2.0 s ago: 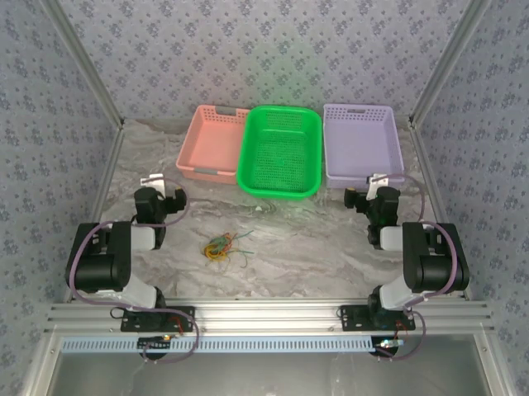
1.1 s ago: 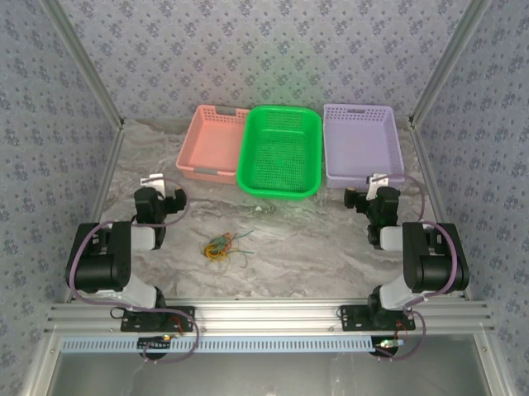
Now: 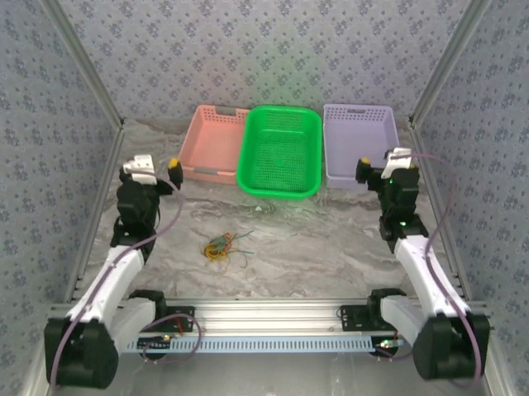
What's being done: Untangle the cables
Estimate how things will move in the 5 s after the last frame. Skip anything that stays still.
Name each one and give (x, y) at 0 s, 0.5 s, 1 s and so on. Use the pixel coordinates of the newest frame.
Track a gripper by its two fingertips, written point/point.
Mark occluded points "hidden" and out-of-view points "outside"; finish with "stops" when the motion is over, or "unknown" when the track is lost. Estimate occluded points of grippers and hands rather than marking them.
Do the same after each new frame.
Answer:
red cable: (226, 243) (226, 243) (226, 243) (226, 243) (227, 243) (231, 241) (236, 236) (244, 229) (252, 223) (258, 222) (261, 224)
bundle of yellow, green and red cables: (223, 247) (223, 247) (223, 247) (224, 247) (226, 247) (233, 248) (239, 241) (246, 236) (254, 231) (262, 228) (265, 228)
robot's left gripper: (139, 162)/(172, 160) (169, 178)/(189, 169) (198, 243)/(219, 242) (208, 242)/(220, 242) (222, 239)/(222, 239) (227, 240)/(227, 240) (233, 236)/(234, 236) (234, 231)/(234, 231) (217, 225)/(230, 215) (235, 225)/(256, 214) (249, 228)/(265, 221)
robot's right gripper: (367, 159)/(399, 163) (336, 185)/(355, 192) (264, 256)/(282, 254) (239, 253)/(256, 253) (237, 248)/(253, 251) (241, 226)/(259, 240) (241, 229)/(258, 248) (252, 227)/(253, 228) (261, 220)/(261, 220) (268, 211)/(269, 211) (267, 208)/(268, 208)

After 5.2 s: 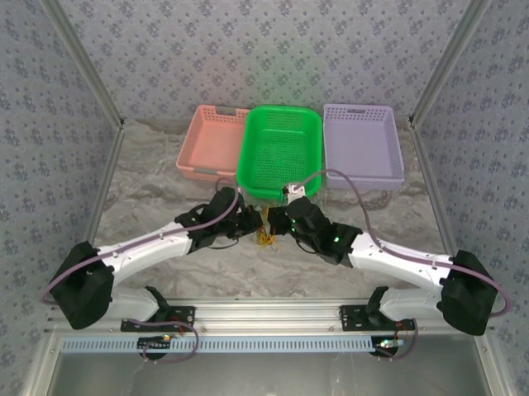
red cable: (263, 224) (255, 218) (248, 211) (249, 215) (252, 223) (256, 227) (263, 222) (270, 217) (275, 213) stops
bundle of yellow, green and red cables: (265, 228) (262, 220) (258, 212) (259, 216) (262, 224) (266, 229) (273, 226) (281, 223) (287, 220) stops
robot's left gripper: (259, 221)/(260, 220) (241, 214)/(242, 213) (241, 208)/(242, 208) (248, 209)/(249, 208) (249, 217)/(250, 216) (243, 221)/(243, 220) (227, 211)/(232, 206) (254, 220)/(260, 217) (254, 210)/(261, 208) (259, 210)/(264, 208) (262, 208)/(262, 208)
robot's right gripper: (270, 209)/(271, 209) (273, 216)/(274, 217) (254, 220)/(272, 227) (258, 211)/(265, 216) (271, 213)/(271, 214) (272, 216)/(272, 218) (299, 197)/(300, 199) (299, 205)/(301, 207) stops

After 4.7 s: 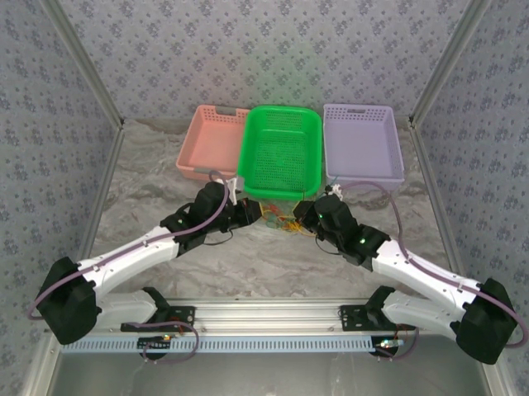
red cable: (274, 211) (278, 213) (289, 217) (292, 220) (286, 222) (277, 224) (263, 228) (255, 230) (258, 234) (259, 236) (256, 240)
bundle of yellow, green and red cables: (288, 219) (293, 221) (304, 226) (308, 228) (303, 228) (293, 229) (277, 230) (268, 231) (271, 235) (270, 237) (268, 252)
robot's left gripper: (261, 209)/(262, 209) (260, 206)/(260, 206) (239, 204)/(239, 204) (261, 221)/(275, 219) (275, 220)/(278, 220) (270, 215)/(270, 215) (254, 218)/(254, 218) (256, 220)/(256, 220) (260, 223)/(260, 223) (261, 227)/(261, 227) (254, 228)/(254, 228)
robot's right gripper: (297, 207)/(299, 208) (301, 206)/(303, 207) (320, 217)/(322, 219) (311, 220)/(313, 221) (307, 219)/(308, 220) (312, 214)/(316, 217) (323, 218)/(324, 219) (276, 229)/(288, 231) (270, 217)/(283, 222) (256, 214)/(271, 222) (260, 227)/(261, 227)

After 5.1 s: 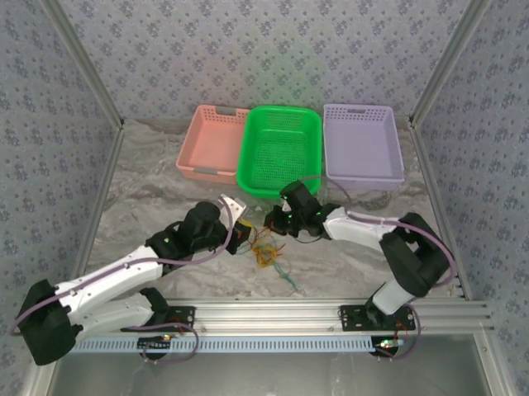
red cable: (255, 241) (252, 219) (247, 216) (242, 214) (241, 212) (246, 212) (259, 210) (266, 207) (263, 197) (263, 196) (264, 204)
bundle of yellow, green and red cables: (268, 254) (314, 229) (323, 232) (333, 234) (338, 235) stops
robot's left gripper: (251, 226)/(251, 226) (222, 210)/(222, 210) (206, 205)/(206, 205) (215, 203)/(215, 203) (221, 198)/(221, 198) (228, 199)/(228, 199) (246, 198)/(246, 198) (261, 200)/(261, 200) (255, 207)/(267, 214) (252, 198)/(265, 205) (258, 196)/(258, 196)
robot's right gripper: (265, 225)/(266, 225) (332, 200)/(333, 201) (346, 205)/(347, 206) (325, 183)/(343, 191) (258, 190)/(270, 203) (240, 188)/(241, 191) (244, 173)/(244, 173) (253, 175)/(254, 175) (254, 165)/(254, 165) (252, 166)/(253, 166) (250, 167)/(252, 168)

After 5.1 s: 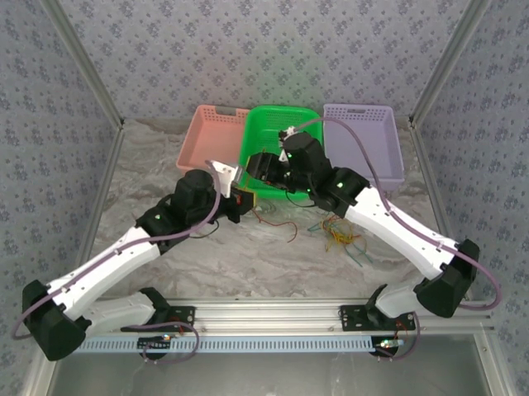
red cable: (264, 205) (253, 194) (251, 192) (251, 191) (249, 182) (246, 171) (244, 160) (250, 163) (267, 160) (284, 134) (284, 159)
robot's left gripper: (255, 194)/(255, 194) (244, 185)/(245, 185) (245, 187)/(246, 187) (244, 186)/(245, 186) (226, 151)/(226, 151) (230, 143)/(230, 143) (239, 151)/(239, 151) (244, 153)/(244, 153) (206, 157)/(227, 148) (198, 205)/(219, 198) (193, 212)/(214, 206)
robot's right gripper: (249, 164)/(261, 169) (293, 193)/(306, 198) (278, 218)/(295, 222) (282, 222)/(283, 223) (273, 253)/(273, 253) (269, 250)/(282, 244) (260, 202)/(281, 190) (242, 187)/(249, 183) (261, 166)/(262, 166) (274, 122)/(275, 122) (273, 153)/(276, 153)

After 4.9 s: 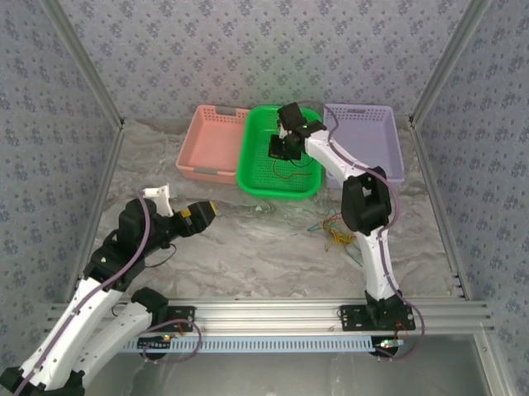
bundle of yellow, green and red cables: (338, 235) (338, 235) (338, 235) (337, 233) (312, 226) (285, 221) (277, 224) (273, 222) (281, 214) (284, 213) (281, 220)
robot's left gripper: (192, 212)/(213, 205) (196, 213)/(216, 207) (237, 232)/(255, 234) (269, 240)/(287, 244) (269, 230)/(289, 234) (242, 211)/(261, 212) (249, 219)/(261, 220) (257, 219)/(257, 219) (240, 212)/(240, 212) (233, 219)/(233, 219) (243, 209)/(255, 206)
robot's right gripper: (274, 154)/(274, 154) (275, 147)/(293, 150) (351, 201)/(365, 212) (344, 210)/(352, 217) (319, 200)/(320, 200) (278, 204)/(279, 204) (272, 206)/(272, 206) (269, 203)/(269, 203) (294, 194)/(294, 194) (299, 192)/(300, 192) (283, 203)/(283, 203)

